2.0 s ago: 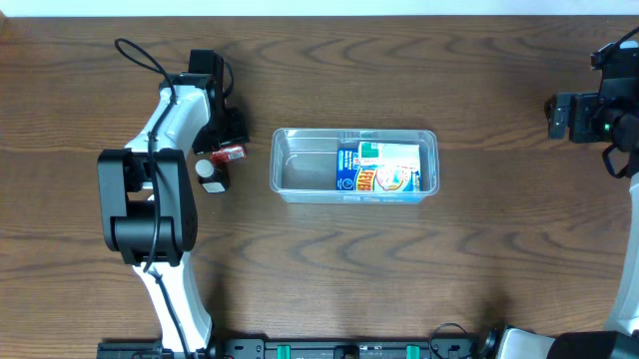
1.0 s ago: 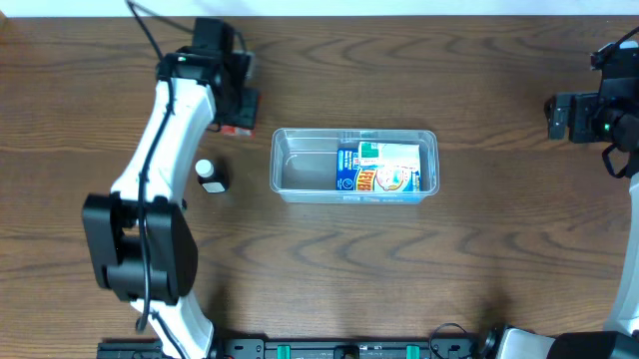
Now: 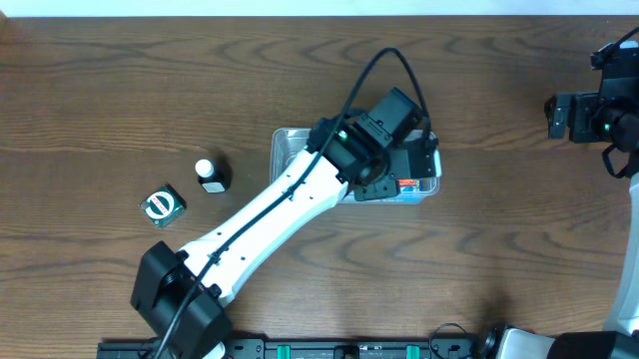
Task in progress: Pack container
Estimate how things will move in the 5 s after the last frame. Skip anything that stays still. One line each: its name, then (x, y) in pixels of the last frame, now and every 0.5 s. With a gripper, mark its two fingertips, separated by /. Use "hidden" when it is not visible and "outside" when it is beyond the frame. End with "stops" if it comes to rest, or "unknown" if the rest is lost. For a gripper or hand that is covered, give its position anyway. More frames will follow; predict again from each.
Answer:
robot's left gripper: (384, 160)/(387, 185) (397, 163)/(398, 186) (404, 157)/(405, 181) (402, 163)/(403, 186) (402, 158)/(403, 191) (408, 162)/(409, 174) (408, 169)/(408, 169) (404, 173)/(404, 174) (408, 180)/(408, 181) (404, 175)/(404, 176) (329, 128)/(342, 147)

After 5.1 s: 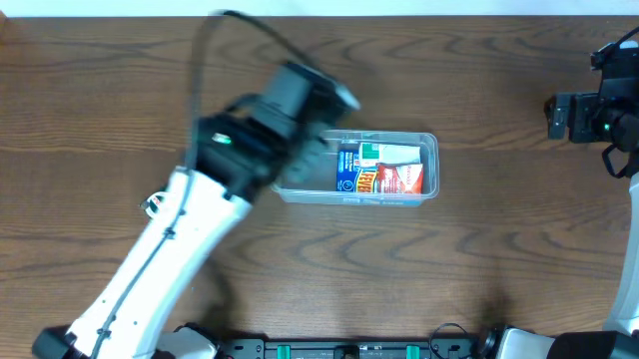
small dark green box with white circle: (163, 206) (163, 206) (163, 206) (163, 206) (163, 206) (163, 206) (163, 206) (163, 206) (165, 207) (163, 202) (152, 181)
robot's left gripper: (285, 127)/(302, 143) (166, 158)/(196, 156) (137, 199)/(183, 171) (131, 220)/(168, 184) (147, 227)/(182, 196) (148, 226)/(186, 198) (150, 225)/(186, 201) (153, 221)/(183, 202) (158, 222)/(182, 207) (165, 229)/(188, 213) (147, 190)/(173, 174)

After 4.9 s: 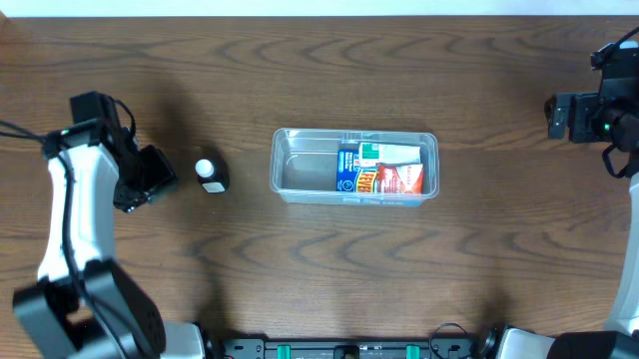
small dark green box with white circle: (152, 181) hidden (303, 107) hidden hidden hidden hidden hidden hidden (364, 191) (364, 191)
robot's left gripper: (147, 198)/(172, 181) (189, 142)/(217, 134) (292, 119)/(320, 122) (339, 162)/(366, 165) (344, 179)/(372, 183) (345, 184)/(372, 189) (353, 190)/(381, 197) (348, 189)/(384, 197) (347, 184)/(383, 192) (317, 162)/(357, 167) (280, 158)/(331, 177)

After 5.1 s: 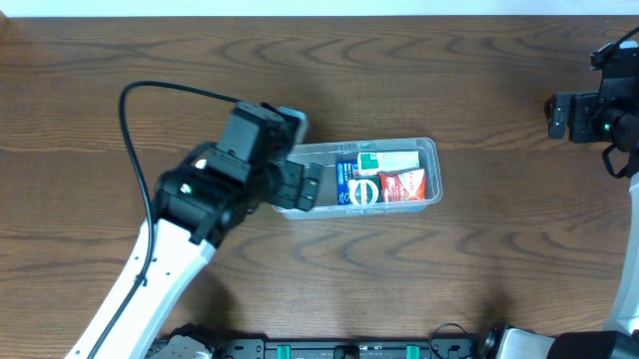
dark bottle with white cap: (212, 177) (212, 177) (212, 177) (212, 177) (211, 177) (209, 174) (209, 167) (247, 161) (300, 176) (305, 183) (308, 185)
robot's left gripper: (268, 161)/(319, 178) (163, 147)/(214, 133) (176, 170)/(221, 154) (185, 172)/(216, 161) (187, 170)/(217, 161) (196, 165)/(208, 162) (194, 171)/(206, 167) (228, 144)/(241, 143) (289, 154)/(303, 157) (300, 165)/(311, 168) (299, 166)/(316, 170)

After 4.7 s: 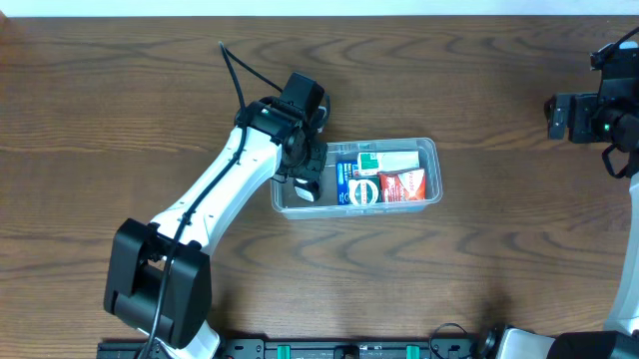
robot's left gripper: (301, 167)/(313, 169) (295, 165)/(321, 171) (291, 161)/(327, 169) (259, 141)/(313, 154) (224, 180)/(283, 196) (172, 173)/(237, 176) (133, 198)/(193, 188) (160, 204)/(213, 198) (165, 207)/(216, 201) stops

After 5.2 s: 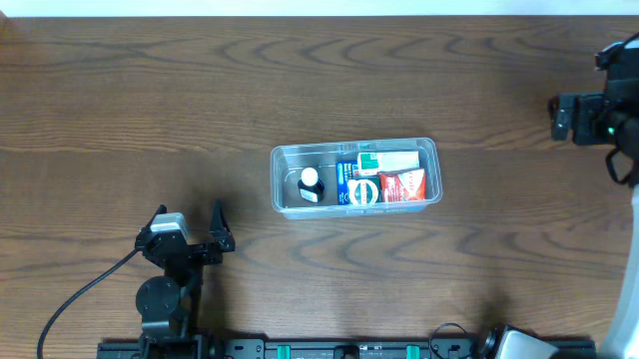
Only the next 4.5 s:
robot's right gripper: (553, 103)/(615, 98) (552, 134)/(637, 121) (517, 147)/(589, 143) (486, 186)/(544, 184) (467, 200)/(520, 195) (457, 203)/(509, 197) stops

